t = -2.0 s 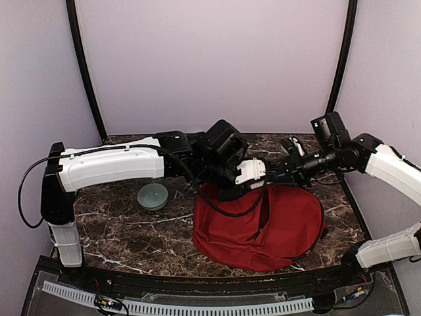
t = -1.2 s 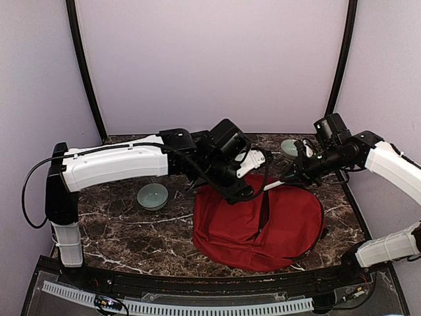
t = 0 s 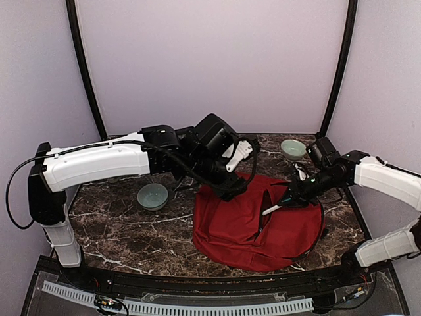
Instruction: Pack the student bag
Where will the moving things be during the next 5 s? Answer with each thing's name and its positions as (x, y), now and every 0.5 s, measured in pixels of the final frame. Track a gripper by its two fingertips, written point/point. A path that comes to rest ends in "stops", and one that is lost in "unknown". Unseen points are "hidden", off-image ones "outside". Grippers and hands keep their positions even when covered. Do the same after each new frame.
white marker with teal cap: (276, 207) (264, 208) (262, 213) (262, 214) (261, 215) (258, 217) (258, 217) (258, 217) hidden hidden hidden
robot's left gripper: (231, 173)/(245, 190) (233, 175)/(248, 191) (235, 176)/(250, 192) (244, 175)/(258, 190) (243, 176)/(257, 192) (238, 179)/(253, 194) (235, 185)/(250, 200) (235, 185)/(249, 200) (227, 183)/(242, 199) (225, 187)/(240, 203) (237, 211)/(247, 227)
robot's right gripper: (279, 204)/(281, 205) (261, 206)/(264, 209) (275, 204)/(285, 206) (287, 212)/(287, 212) (273, 212)/(273, 212) (263, 203)/(264, 203) (277, 216)/(285, 216) (275, 224)/(279, 224) (268, 224)/(270, 224) (258, 214)/(259, 214) (272, 210)/(279, 211)

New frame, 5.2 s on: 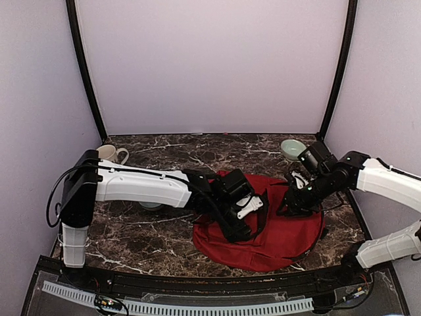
robot's left gripper: (239, 223)/(247, 239) (246, 224)/(254, 239) (245, 227)/(252, 242) (246, 228)/(252, 239) (251, 230)/(256, 239) (258, 233)/(258, 233) (259, 228)/(260, 228) (259, 224)/(259, 225) (261, 222)/(261, 222) (258, 225)/(258, 225) (257, 223)/(257, 223)
robot's right gripper: (277, 214)/(285, 216) (281, 216)/(290, 218) (280, 217)/(289, 220) (282, 218)/(291, 220) (282, 218)/(291, 220) (277, 219)/(287, 221) (270, 230)/(284, 233) (269, 228)/(282, 231) (261, 235)/(272, 236) (254, 242)/(254, 242) (255, 245)/(255, 245)

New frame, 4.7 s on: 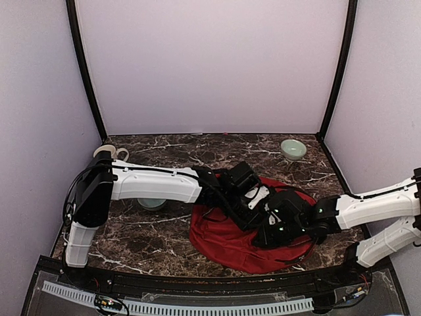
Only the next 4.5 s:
red backpack: (255, 224) (255, 233) (255, 240) stops
robot's left gripper: (257, 225)/(258, 225) (257, 216)/(257, 216) (258, 206)/(258, 206) (252, 199)/(254, 199) (240, 174)/(254, 179) (183, 146)/(204, 157) (100, 152)/(125, 155) (98, 183)/(120, 187) (96, 167)/(118, 169) (96, 170)/(118, 171)
robot's right gripper: (252, 244)/(253, 244) (258, 252)/(258, 252) (259, 266)/(259, 266) (261, 266)/(261, 266) (250, 234)/(261, 232) (266, 165)/(279, 164) (298, 138)/(314, 137) (318, 172)/(338, 171) (318, 167)/(339, 169) (317, 164)/(338, 165)

